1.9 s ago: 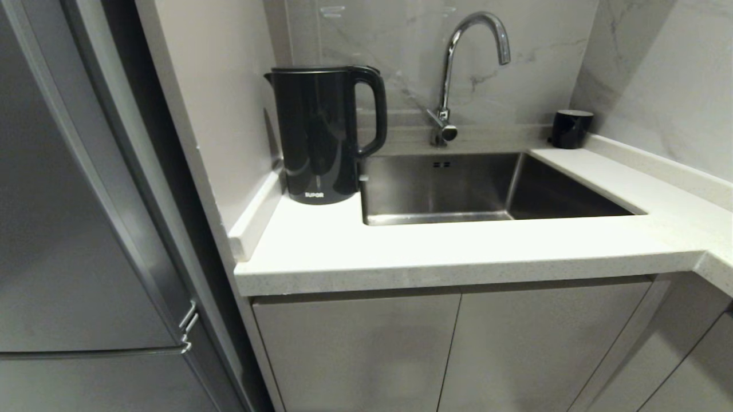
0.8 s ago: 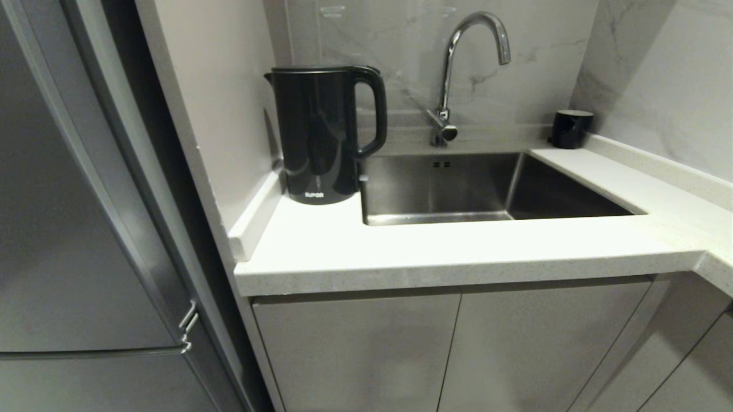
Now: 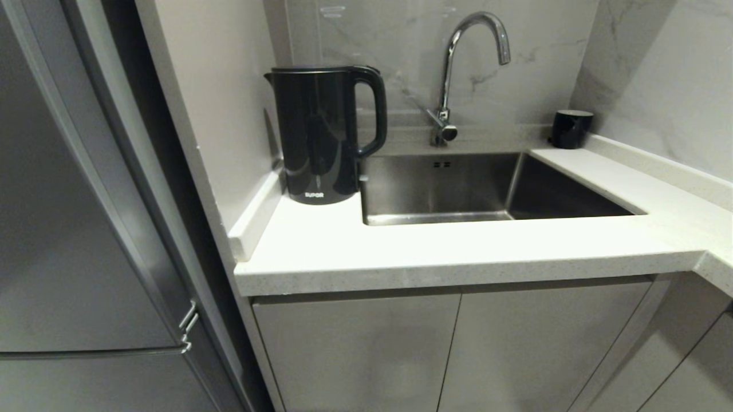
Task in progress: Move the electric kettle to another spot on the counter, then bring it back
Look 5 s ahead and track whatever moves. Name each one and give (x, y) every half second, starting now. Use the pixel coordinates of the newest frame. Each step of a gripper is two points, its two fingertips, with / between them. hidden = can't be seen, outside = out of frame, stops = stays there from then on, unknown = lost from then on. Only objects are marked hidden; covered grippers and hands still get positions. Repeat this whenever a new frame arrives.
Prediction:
black electric kettle: (322, 134) (322, 136) (324, 162) (327, 191) (330, 220) (332, 243) (333, 254) (333, 263) (334, 267) (334, 268) (305, 272)

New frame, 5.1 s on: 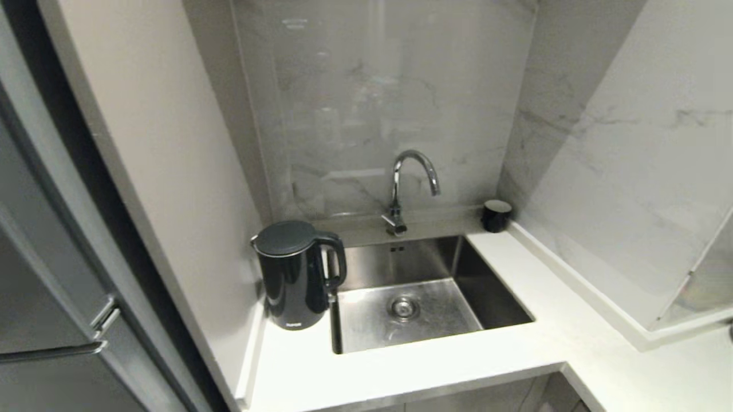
black electric kettle: (295, 274) (210, 302) (125, 330) (69, 349) stops
robot's left gripper: outside outside outside outside outside outside outside outside (33, 331)/(36, 330) (62, 324)/(65, 323) (110, 320)/(113, 319)

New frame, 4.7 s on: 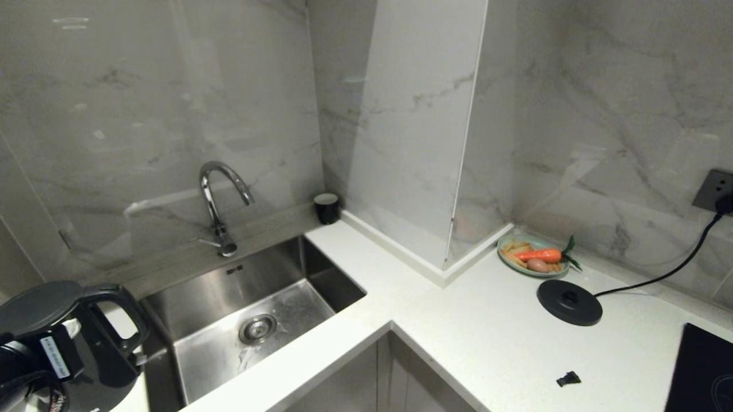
robot's left gripper: (76, 323)/(79, 323) (130, 331)/(133, 330) (142, 342)/(144, 341) (127, 349)/(168, 333) (129, 340)/(184, 317) (121, 335)/(182, 311) (126, 330)/(187, 305) (122, 317)/(183, 294) (124, 314)/(184, 291) stops

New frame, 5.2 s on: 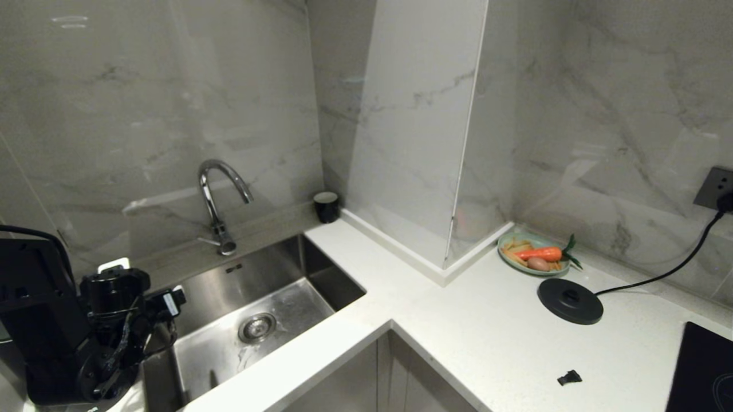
black electric kettle: (69, 349) (69, 349) (70, 346) (71, 342) (81, 333) (93, 322) (119, 308) (147, 299) (170, 301) (177, 320) (168, 339)
robot's left gripper: (123, 310)/(180, 287) (124, 309)/(178, 287) (142, 298)/(158, 291) (139, 297)/(151, 292) (141, 284)/(154, 279) (149, 272)/(162, 268) (171, 258)/(184, 255) (201, 253)/(214, 251) (235, 251)/(248, 250) (235, 272)/(249, 272) (233, 287)/(248, 287)

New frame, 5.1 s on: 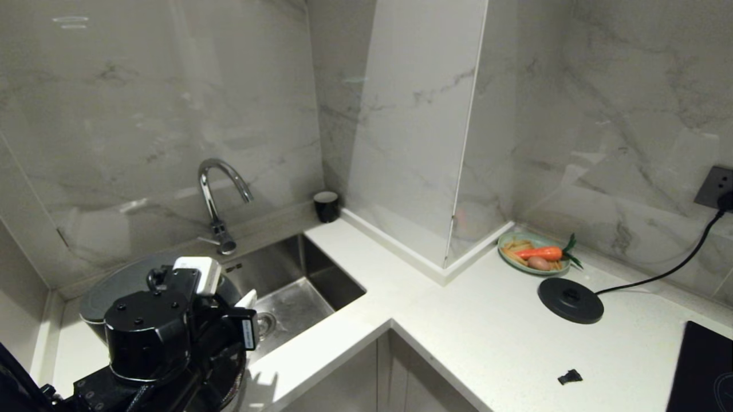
black electric kettle: (167, 341) (171, 346) (173, 346) (174, 345) (175, 345) (174, 344) (176, 346) (180, 346) (181, 344) (191, 339) (213, 318)
robot's left gripper: (234, 290)/(249, 290) (243, 296)/(257, 296) (244, 296)/(259, 296) (243, 294)/(258, 294) (243, 294)/(258, 294) (242, 294)/(257, 294) (244, 294)/(258, 294) (247, 296)/(262, 297) (248, 298)/(263, 298) (252, 298)/(267, 299) (275, 275)/(290, 277)

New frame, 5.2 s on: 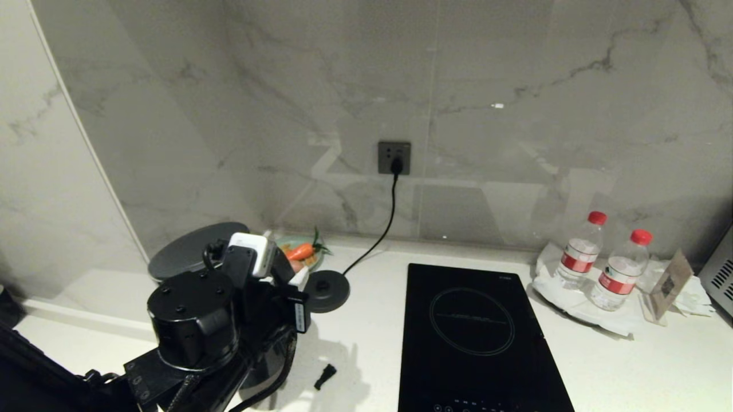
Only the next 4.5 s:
black electric kettle: (223, 304) (264, 276) (302, 250) (317, 245) (332, 241) (330, 245) (328, 248) (326, 252) stops
robot's left gripper: (287, 264)/(302, 266) (320, 233)/(334, 235) (352, 208)/(365, 211) (371, 207)/(383, 210) (377, 212)/(388, 215) (370, 217)/(380, 219) (369, 222)/(379, 225) (367, 221)/(377, 224) (364, 224)/(374, 226) (359, 224)/(369, 227)

